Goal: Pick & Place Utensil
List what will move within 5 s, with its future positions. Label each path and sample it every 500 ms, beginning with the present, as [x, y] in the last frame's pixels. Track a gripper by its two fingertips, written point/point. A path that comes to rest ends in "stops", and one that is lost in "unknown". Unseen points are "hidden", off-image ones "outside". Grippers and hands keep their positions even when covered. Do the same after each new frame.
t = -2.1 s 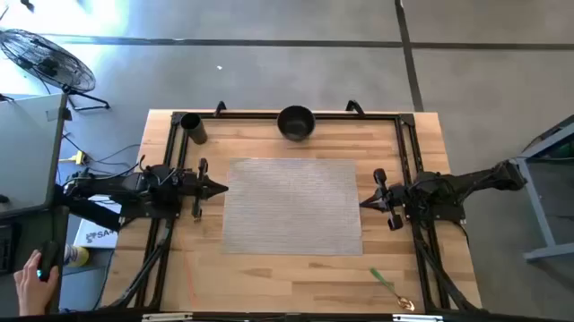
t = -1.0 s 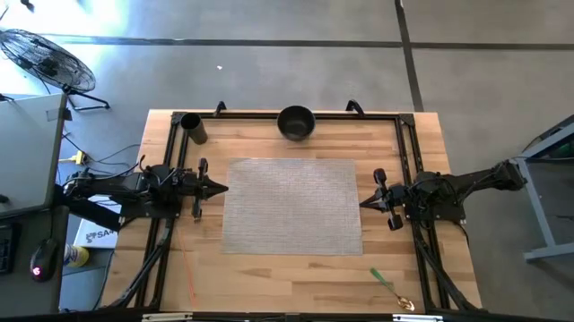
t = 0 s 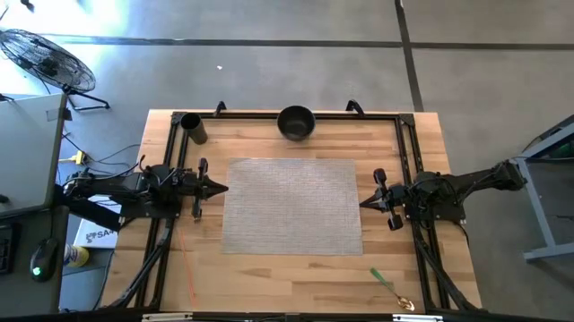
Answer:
robot's right gripper: [359, 206]/[359, 205] [359, 205]/[359, 205] [359, 200]/[359, 200] [362, 179]/[362, 179] [350, 169]/[350, 169] [311, 163]/[313, 159] [287, 148]/[291, 139] [283, 139]/[287, 132] [286, 139]/[289, 131] stops

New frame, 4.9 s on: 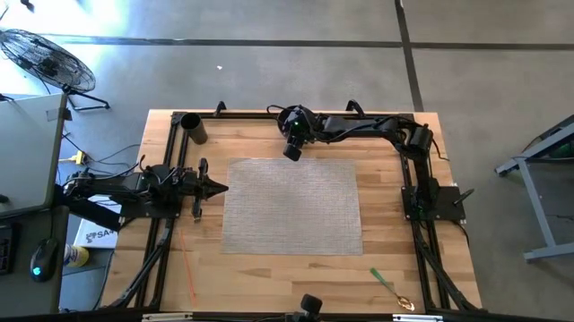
black bowl: [296, 123] [298, 123] [291, 144] [287, 164] [283, 184] [279, 194] [292, 192] [291, 193] stops
robot's right gripper: [287, 137]/[289, 135] [288, 136]/[288, 136] [282, 161]/[282, 160] [279, 189]/[279, 188] [278, 205]/[278, 205] [273, 214]/[274, 213] [283, 212]/[283, 211] [282, 213]/[282, 213] [278, 213]/[278, 213] [280, 215]/[280, 214] [277, 213]/[279, 205]

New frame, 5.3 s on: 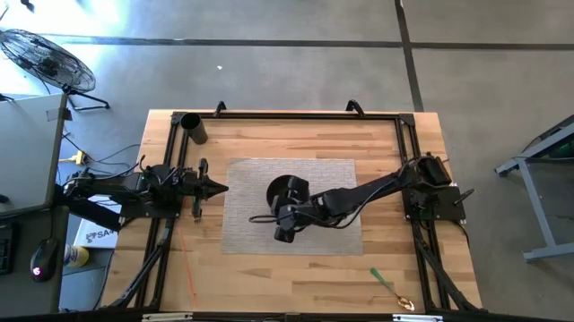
robot's left gripper: [228, 189]/[228, 189] [228, 189]/[228, 189] [227, 185]/[227, 185] [226, 170]/[226, 170] [222, 158]/[225, 167] [208, 135]/[221, 144] [199, 133]/[220, 140] [190, 145]/[212, 146] [187, 146]/[208, 145] [186, 142]/[206, 138] [188, 138]/[208, 134]
robot's right gripper: [272, 210]/[275, 199] [261, 198]/[264, 182] [257, 199]/[259, 181] [254, 201]/[257, 183] [254, 202]/[256, 184] [257, 202]/[260, 184] stops

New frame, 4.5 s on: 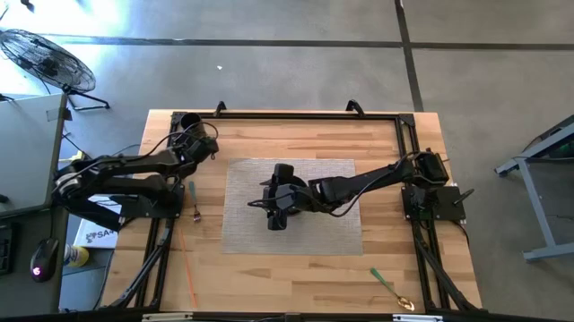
black cup: [194, 128] [194, 128] [194, 126] [194, 125] [198, 125] [217, 136] [237, 156] [238, 188] [238, 199] stops
robot's left gripper: [186, 142]/[206, 138] [188, 138]/[208, 134] [188, 132]/[207, 126] [186, 128]/[204, 121] [190, 127]/[206, 122] [209, 125]/[226, 126] [235, 148]/[247, 162] [240, 183]/[245, 201] [240, 190]/[244, 211] stops
robot's right gripper: [258, 202]/[261, 184] [258, 203]/[261, 185] [259, 203]/[262, 185] [259, 205]/[261, 187] [259, 205]/[261, 187] [272, 205]/[273, 187] [271, 202]/[274, 184] [259, 208]/[260, 188] [245, 214]/[246, 189] [238, 215]/[238, 191] [239, 213]/[240, 188]

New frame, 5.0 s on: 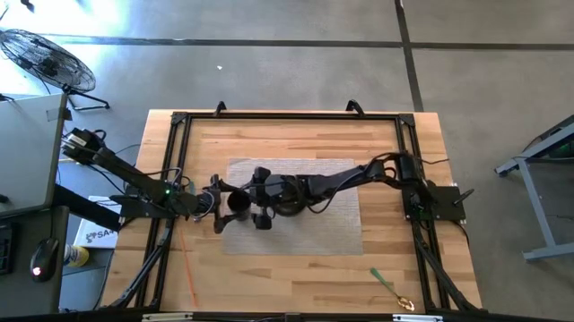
black cup: [241, 202] [238, 205] [238, 206] [238, 206] [238, 206] [239, 205] [248, 193] [279, 168] [317, 155] [337, 152] [338, 155]
robot's left gripper: [242, 191]/[245, 214] [244, 192]/[246, 216] [235, 181]/[237, 206] [214, 192]/[218, 214] [217, 190]/[224, 211] [220, 187]/[227, 208] [219, 191]/[225, 212] stops
robot's right gripper: [239, 213]/[240, 188] [243, 213]/[243, 188] [249, 216]/[249, 193] [244, 218]/[244, 194] [239, 217]/[237, 193] [234, 217]/[234, 193] [237, 208]/[238, 187] [277, 172]/[286, 151] [315, 153]/[330, 138] [330, 149]/[349, 141] [332, 156]/[350, 150]

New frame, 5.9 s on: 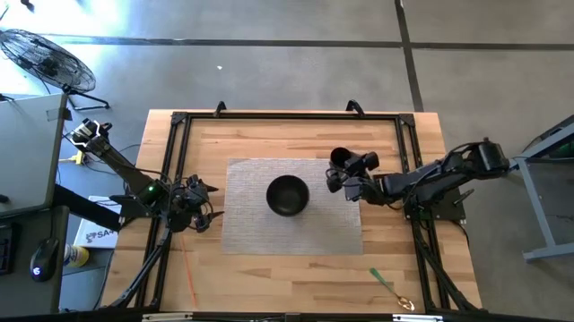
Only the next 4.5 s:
robot's right gripper: [329, 162]/[346, 152] [329, 162]/[348, 152] [333, 170]/[350, 157] [344, 181]/[360, 168] [359, 203]/[374, 191] [362, 246]/[377, 234] [382, 288]/[398, 276] [389, 295]/[403, 284] [392, 293]/[398, 287] [393, 295]/[395, 293]

